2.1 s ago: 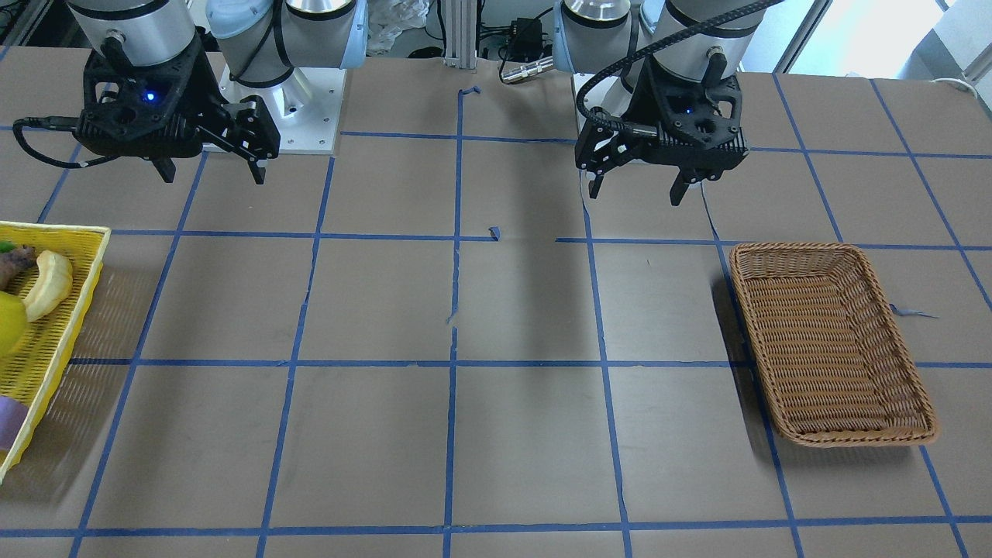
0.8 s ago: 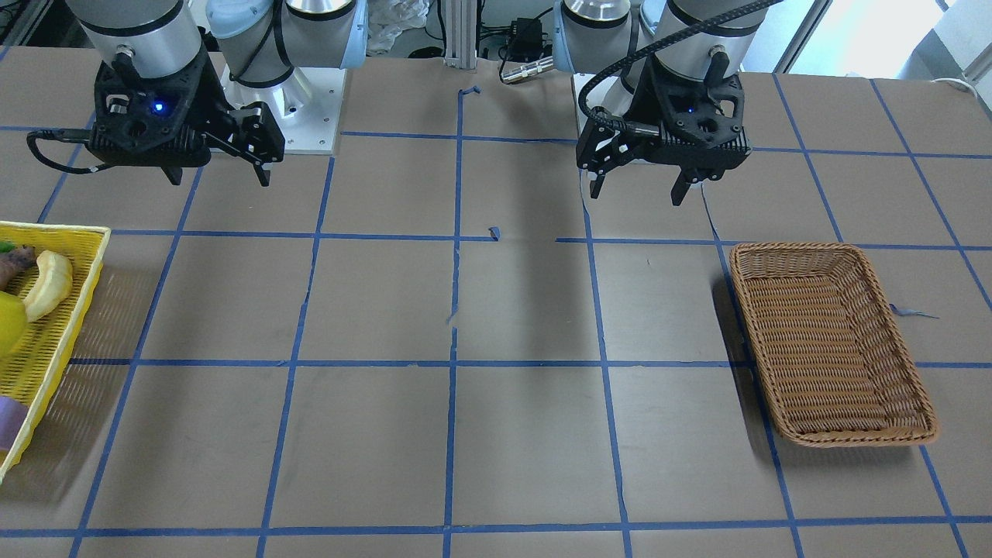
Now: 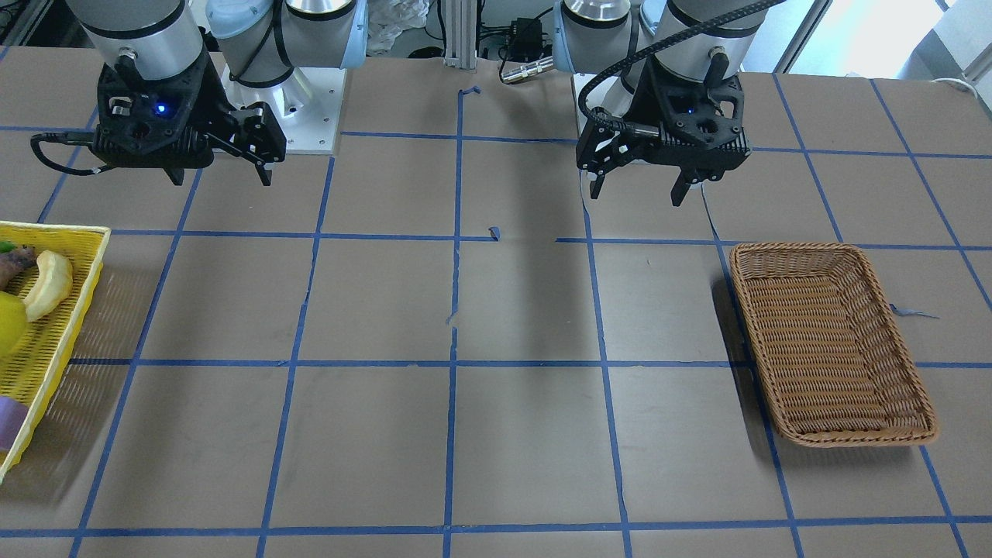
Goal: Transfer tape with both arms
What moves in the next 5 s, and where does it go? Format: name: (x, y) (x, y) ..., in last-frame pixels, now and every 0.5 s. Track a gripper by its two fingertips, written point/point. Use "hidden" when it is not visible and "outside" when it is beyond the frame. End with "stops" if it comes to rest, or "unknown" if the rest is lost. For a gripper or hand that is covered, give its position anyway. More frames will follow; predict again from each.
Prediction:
yellow tape roll: (2, 324) (2, 324) (2, 324) (2, 324) (2, 324) (2, 324) (5, 324) (67, 317) (130, 311) (192, 304) (365, 306)
robot's right gripper: (270, 177)/(190, 176) (269, 177)/(189, 176) (238, 190)/(156, 189) (57, 236)/outside outside (6, 295)/outside (27, 298)/outside (9, 302)/outside outside (218, 285)/(201, 285) (417, 294)/(403, 293)

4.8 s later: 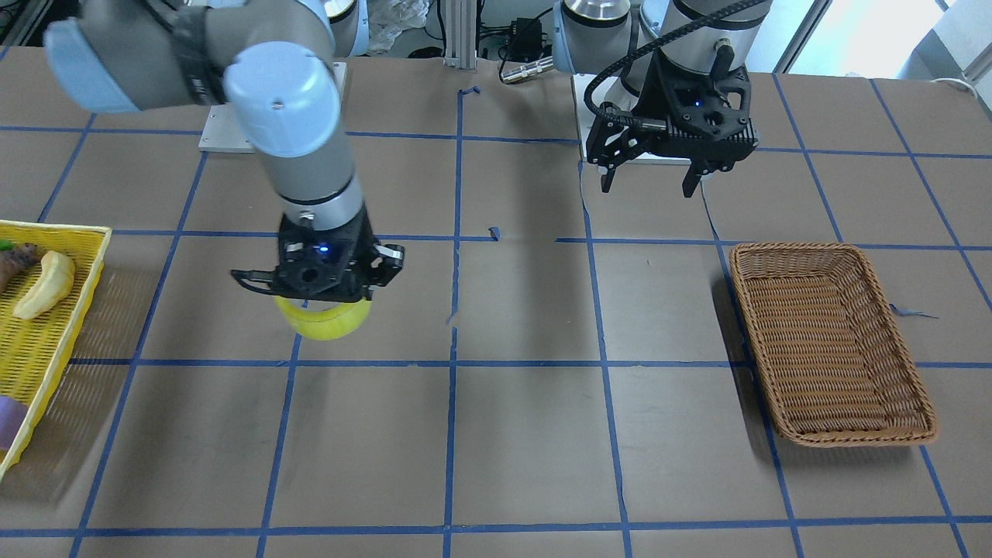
yellow tape roll: (324, 307) (418, 304) (437, 297) (457, 289) (458, 286) (458, 283) (459, 281) (494, 285) (529, 289) (599, 306) (704, 336)
robot's left gripper: (683, 191)/(609, 186) (683, 191)/(609, 186) (684, 190)/(610, 184) (683, 189)/(610, 184) (673, 204)/(602, 201) (583, 270)/(525, 279) (515, 276)/(462, 285) (497, 267)/(462, 272) (522, 286)/(509, 286) (681, 296)/(667, 294) (833, 313)/(818, 309)
robot's right gripper: (368, 289)/(353, 288) (460, 291)/(446, 289) (487, 275)/(475, 273) (497, 277)/(468, 272) (448, 288)/(389, 280) (325, 270)/(255, 266) (262, 208)/(184, 207) (260, 195)/(181, 194) (273, 189)/(193, 189) stops

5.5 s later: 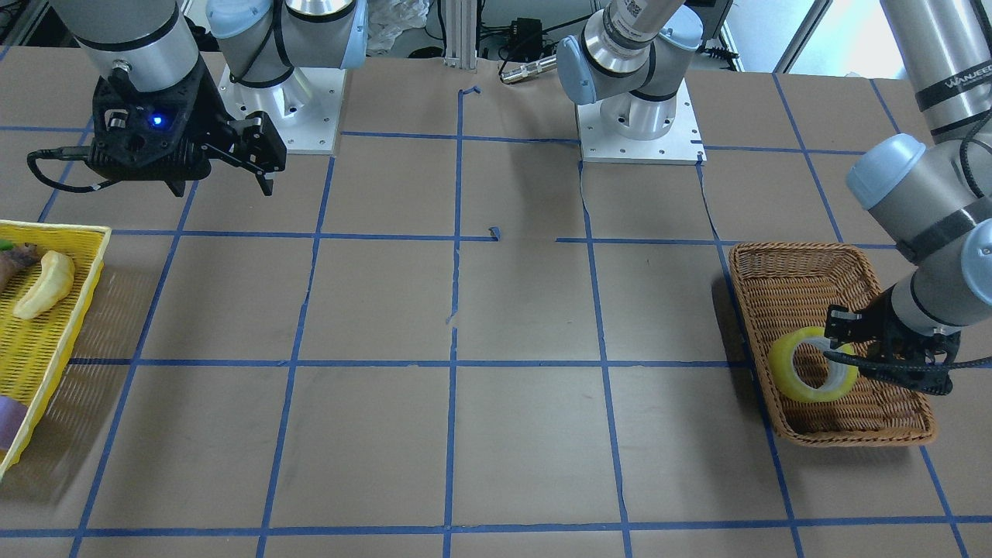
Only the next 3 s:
robot's left gripper: (863, 353)/(834, 345) (821, 328)/(751, 307) (716, 252)/(638, 240) (663, 193)/(587, 184) (661, 170)/(586, 160) (670, 168)/(594, 158) (672, 167)/(596, 157)
robot's right gripper: (272, 187)/(192, 187) (270, 178)/(189, 178) (273, 161)/(193, 162) stops

